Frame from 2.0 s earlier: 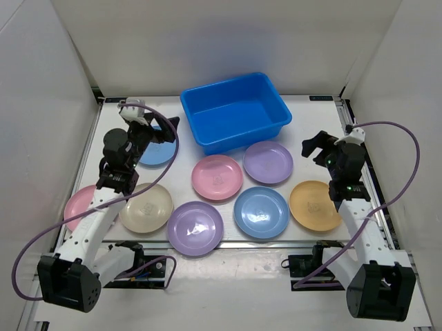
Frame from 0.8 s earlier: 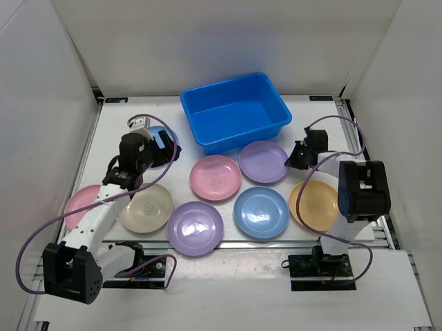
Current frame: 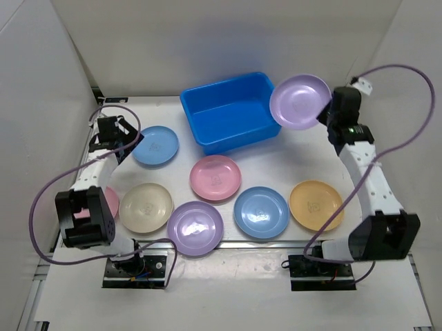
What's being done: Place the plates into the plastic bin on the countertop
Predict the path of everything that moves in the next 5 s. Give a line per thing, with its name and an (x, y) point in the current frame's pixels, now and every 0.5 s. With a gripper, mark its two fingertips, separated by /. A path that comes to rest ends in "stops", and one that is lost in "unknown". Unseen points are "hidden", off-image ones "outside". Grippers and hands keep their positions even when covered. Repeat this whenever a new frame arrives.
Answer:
purple plate: (300, 102) (242, 98) (234, 114) (240, 114) stops
blue plate: (155, 146) (155, 146) (155, 145) (156, 144) (148, 137) (151, 99) (190, 76) (218, 95) (236, 109) (239, 114) (239, 114)
robot's left gripper: (126, 153)/(141, 138) (121, 158)/(136, 144) (126, 162)/(141, 151) (136, 153)/(137, 152) (127, 145)/(127, 145) (108, 106)/(108, 106) (184, 75)/(184, 75) (212, 105)/(212, 105) (214, 108)/(217, 107) (209, 105)/(226, 102) (194, 107)/(215, 109)
robot's right gripper: (325, 112)/(325, 112) (263, 97)/(263, 97) (254, 112)/(257, 113) (249, 99)/(270, 103) (277, 100)/(300, 106) (296, 122)/(320, 131) (306, 131)/(328, 142) (308, 134)/(329, 147) (311, 139)/(331, 153) (322, 151)/(341, 167) (332, 202)/(345, 224)

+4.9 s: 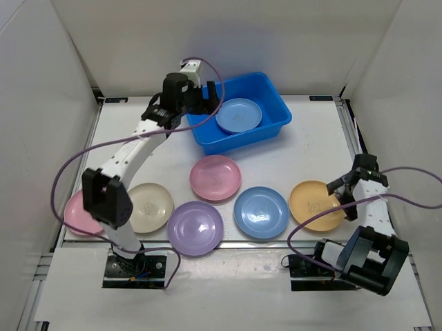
yellow plate: (316, 205) (316, 205) (318, 188) (318, 131) (261, 96) (244, 99) (240, 111) stops
pink plate: (215, 178) (215, 178) (215, 178) (215, 178) (215, 178) (215, 178) (215, 178) (215, 178) (215, 178) (218, 173) (226, 121)
robot's left gripper: (199, 102)/(220, 104) (182, 120)/(203, 121) (166, 118)/(188, 118) (162, 133)/(183, 131) (167, 159)/(187, 156) (177, 173)/(196, 171) (181, 178)/(200, 177) (182, 177)/(201, 175) (189, 181)/(197, 180) (194, 176)/(194, 176) (194, 136)/(194, 136)
robot's right gripper: (332, 196)/(346, 217) (326, 211)/(336, 231) (331, 208)/(331, 208) (344, 159)/(344, 159) (277, 100)/(277, 100) (263, 113)/(263, 113) (258, 110)/(265, 113) (251, 93)/(271, 100) (292, 117)/(314, 127) (307, 137)/(328, 150) (305, 144)/(326, 158)

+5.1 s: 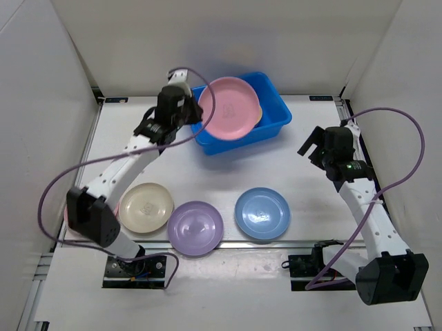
pink plate: (229, 108) (235, 101) (237, 107) (238, 112) stops
blue plate: (262, 213) (262, 213) (262, 213) (262, 213) (262, 206) (261, 196) (259, 145) (246, 120) (239, 110) stops
robot's left gripper: (201, 110)/(201, 110) (213, 102)/(213, 102) (208, 109)/(225, 105) (203, 105)/(222, 104) (175, 166)/(196, 165) (167, 167)/(189, 164) (161, 163)/(183, 160) (138, 167)/(158, 156) (106, 188)/(120, 169) (104, 223)/(108, 200) (112, 232)/(108, 211)
robot's right gripper: (303, 148)/(324, 161) (306, 151)/(327, 165) (300, 160)/(321, 173) (284, 184)/(304, 194) (276, 206)/(291, 213) (284, 202)/(284, 202) (285, 134)/(285, 134) (262, 103)/(262, 103) (252, 106)/(267, 111) (249, 97)/(269, 101) (255, 111)/(274, 113)

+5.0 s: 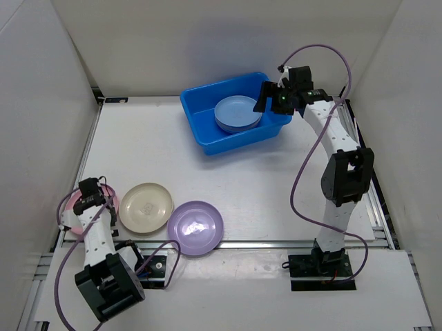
pink plate: (91, 210) (91, 209) (101, 179) (128, 119) (185, 77) (234, 92) (238, 109) stops
purple plate: (195, 228) (195, 228) (195, 228) (195, 228) (195, 228) (195, 228) (195, 228) (195, 228) (197, 223) (202, 200) (207, 176)
robot's left gripper: (112, 232)/(109, 210) (109, 233)/(105, 220) (99, 219)/(98, 217) (83, 162)/(83, 161) (168, 83)/(169, 82) (215, 100)/(215, 100) (211, 102)/(228, 97) (191, 103)/(213, 100) (143, 182)/(164, 171) (129, 203)/(148, 186) (128, 201)/(148, 184)
robot's right gripper: (254, 110)/(274, 112) (262, 109)/(282, 111) (263, 108)/(284, 110) (265, 108)/(286, 110) (275, 123)/(296, 128) (293, 137)/(314, 146) (293, 139)/(315, 148) (255, 160)/(276, 158) (216, 212)/(231, 200) (213, 212)/(216, 209) (224, 179)/(224, 179)

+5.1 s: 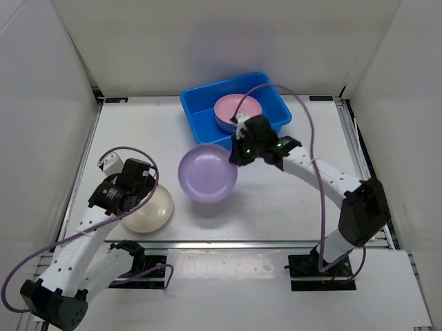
purple plate: (208, 173) (233, 104) (240, 105) stops
beige plate: (146, 208) (146, 208) (146, 208) (146, 208) (146, 208) (144, 204) (142, 177) (175, 96) (228, 100) (238, 94) (238, 105)
robot's left gripper: (129, 198)/(148, 182) (124, 186)/(143, 171) (119, 182)/(137, 168) (129, 176)/(148, 164) (154, 186)/(170, 179) (161, 190)/(166, 188) (161, 174)/(161, 174) (203, 92)/(203, 92) (243, 110)/(243, 110) (255, 103)/(256, 104) (250, 104)/(266, 114)
robot's right gripper: (230, 160)/(230, 160) (258, 99)/(258, 99) (261, 104)/(264, 105) (250, 99)/(267, 104) (265, 105)/(286, 109) (279, 122)/(301, 127) (286, 122)/(309, 128) (293, 125)/(316, 132) (300, 127)/(323, 135) (299, 130)/(322, 139) (300, 130)/(322, 140)

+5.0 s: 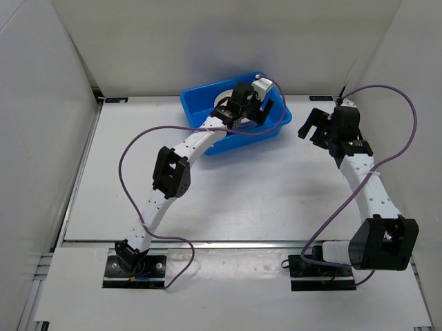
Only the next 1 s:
robot's left gripper: (250, 103)/(266, 114) (204, 113)/(227, 118) (131, 170)/(152, 159)
robot's right gripper: (300, 130)/(322, 140) (306, 131)/(327, 143) (305, 139)/(324, 152)

